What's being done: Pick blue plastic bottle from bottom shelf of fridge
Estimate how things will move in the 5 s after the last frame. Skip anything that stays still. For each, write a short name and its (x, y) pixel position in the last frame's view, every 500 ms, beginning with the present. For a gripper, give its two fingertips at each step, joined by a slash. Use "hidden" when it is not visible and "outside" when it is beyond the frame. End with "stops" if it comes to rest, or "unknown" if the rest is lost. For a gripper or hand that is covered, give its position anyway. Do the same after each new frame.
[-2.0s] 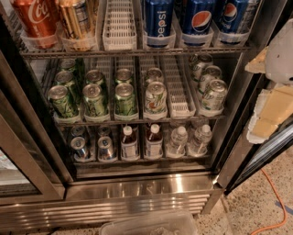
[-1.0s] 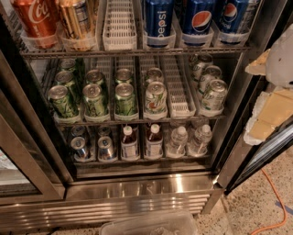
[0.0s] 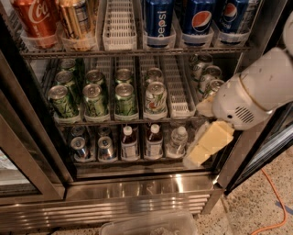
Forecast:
robot gripper: (186, 165)/(197, 107) (170, 173)/(188, 115) (153, 181)/(179, 123) (148, 185)/(177, 129) (129, 195)/(167, 145) (108, 209)/(153, 168) (97, 217)/(145, 185) (97, 212)/(147, 185) (99, 204)/(152, 181) (99, 200)/(152, 180) (95, 187)/(148, 174)

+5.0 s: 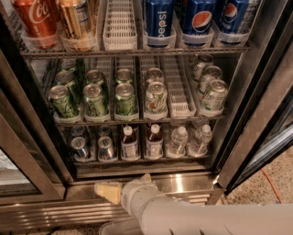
robot gripper: (95, 187)/(148, 174) (101, 174)/(153, 169) (104, 163)/(158, 162) (103, 150)/(160, 153) (107, 149)/(163, 151) (95, 160)/(150, 158) (82, 172)/(136, 166) (86, 178)/(138, 167) (90, 180)/(140, 169) (92, 179)/(141, 170) (91, 175)/(139, 167)

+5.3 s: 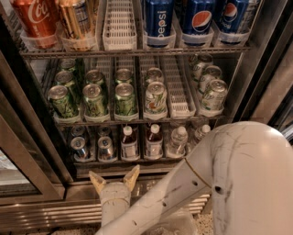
robot gripper: (90, 172)/(138, 166) (97, 167)/(134, 163) (104, 163)/(135, 161) (112, 161)/(136, 159) (119, 159)/(136, 158) (118, 156)/(137, 155) (117, 151)/(136, 151) (116, 148)/(138, 148) (116, 145)/(140, 145) (119, 144)/(141, 144) (120, 144)/(144, 144)

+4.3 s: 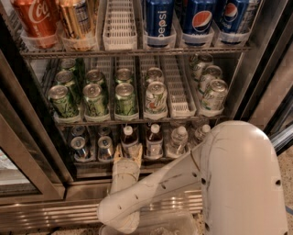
blue-labeled plastic bottle with white cap: (130, 143) (130, 143) (130, 143) (130, 143) (129, 144) (127, 145) (125, 146) (123, 154) stops
second blue-labeled plastic bottle: (130, 130) (130, 130) (130, 130) (130, 130) (130, 130) (130, 131) (130, 132) (131, 137) (132, 140) (132, 142) (131, 143)
robot gripper: (119, 145)/(141, 144) (120, 144)/(143, 144) (120, 144)/(143, 144) (120, 143)/(141, 143) (119, 143)/(140, 142) (116, 143)/(138, 143) (113, 144)/(136, 144) (110, 152)/(135, 151) stops

